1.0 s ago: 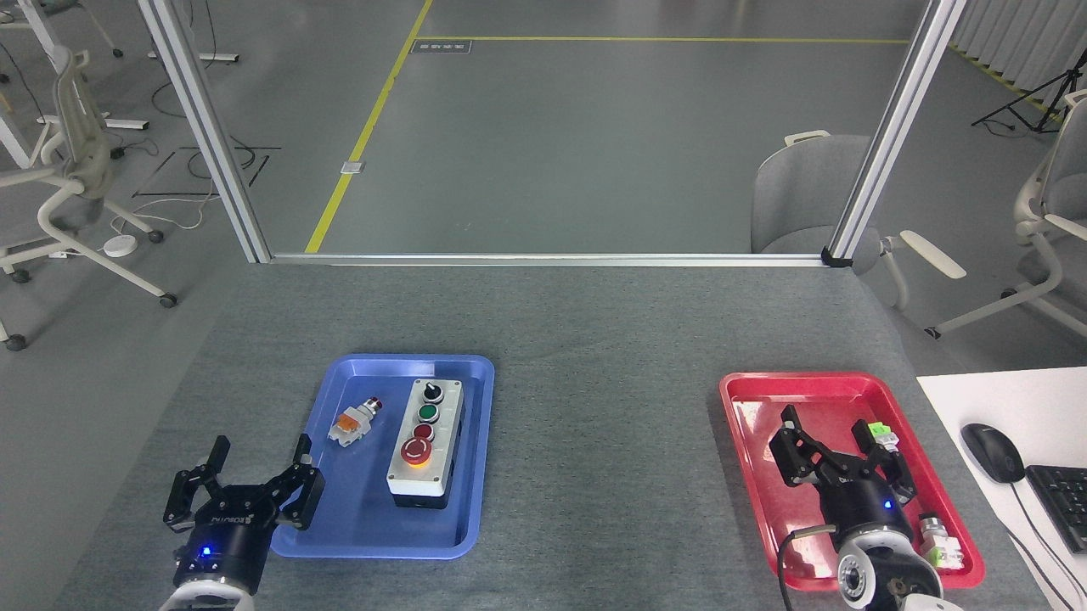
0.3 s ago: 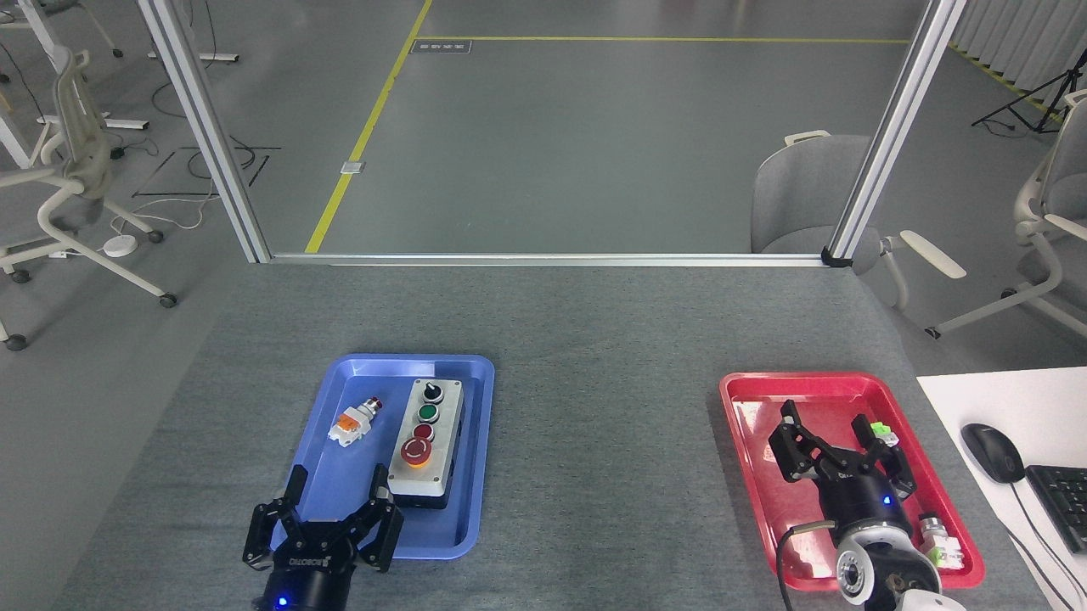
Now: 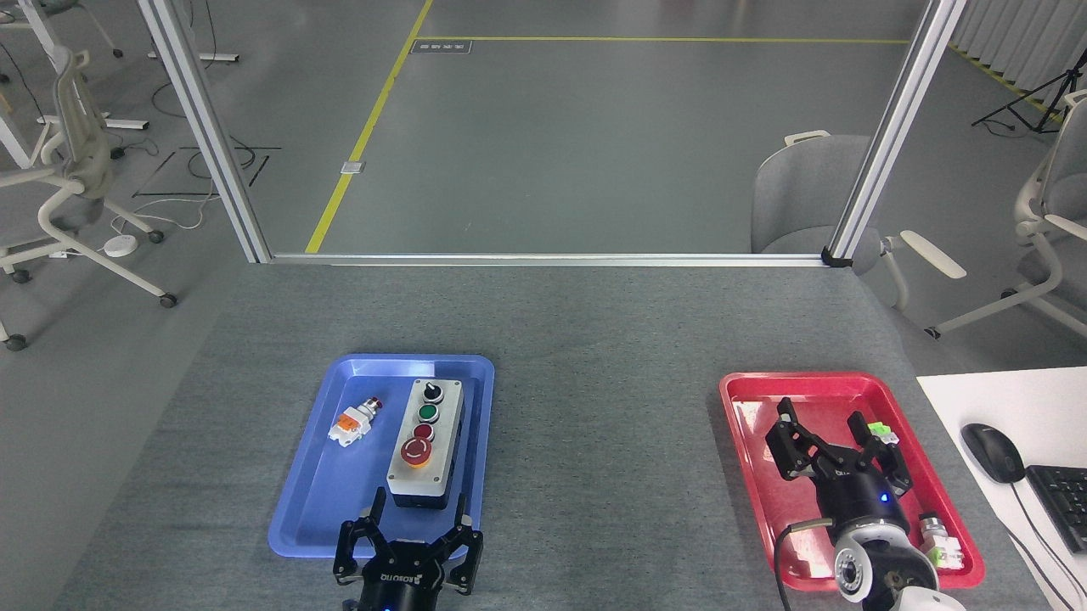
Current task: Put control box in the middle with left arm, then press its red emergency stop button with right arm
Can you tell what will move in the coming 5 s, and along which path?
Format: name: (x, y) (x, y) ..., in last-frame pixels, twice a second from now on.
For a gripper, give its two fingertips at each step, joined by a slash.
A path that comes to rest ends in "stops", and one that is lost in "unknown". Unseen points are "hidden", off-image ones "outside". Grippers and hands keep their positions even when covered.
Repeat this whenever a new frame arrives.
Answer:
grey control box with buttons: (425, 443) (425, 443) (425, 443) (425, 443) (424, 439) (421, 422) (508, 401) (607, 461) (627, 485) stops
robot's left gripper: (379, 489)/(452, 492) (384, 492)/(454, 494) (376, 489)/(443, 488) (381, 485)/(446, 481) (394, 453)/(435, 450) (409, 432)/(409, 432) (503, 414)/(503, 414) (596, 470)/(596, 470) (578, 492)/(634, 526) (541, 509)/(599, 541) (349, 450)/(412, 462)
robot's right gripper: (849, 415)/(784, 404) (849, 414)/(785, 403) (847, 416)/(783, 405) (849, 415)/(785, 404) (848, 415)/(784, 404) (849, 415)/(785, 405) (852, 415)/(787, 404) (856, 415)/(791, 404) (857, 406)/(792, 395) (848, 395)/(786, 385) (808, 380)/(784, 377)

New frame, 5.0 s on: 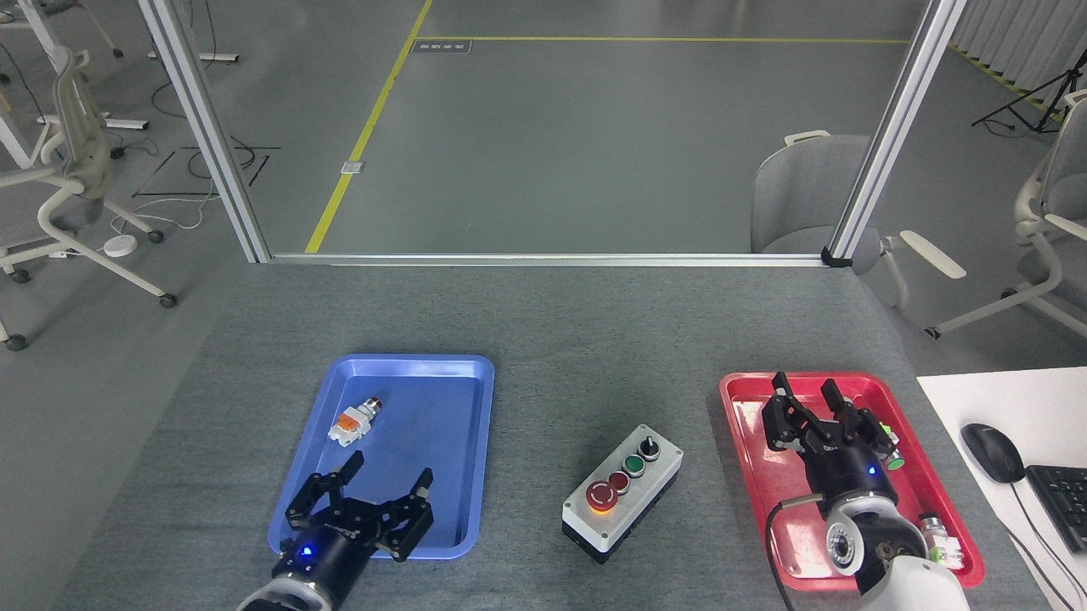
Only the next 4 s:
robot's left gripper: (349, 450)/(412, 462) (222, 377)/(293, 363) (234, 384)/(303, 369) (237, 386)/(306, 372) (251, 388)/(319, 376) (328, 428)/(392, 417) stops
robot's right gripper: (808, 380)/(784, 377) (700, 401)/(700, 401) (613, 439)/(613, 439) (593, 477)/(593, 477) (595, 489)/(595, 489) (653, 416)/(622, 431) (770, 354)/(725, 346) (828, 398)/(767, 398) (872, 406)/(801, 402)

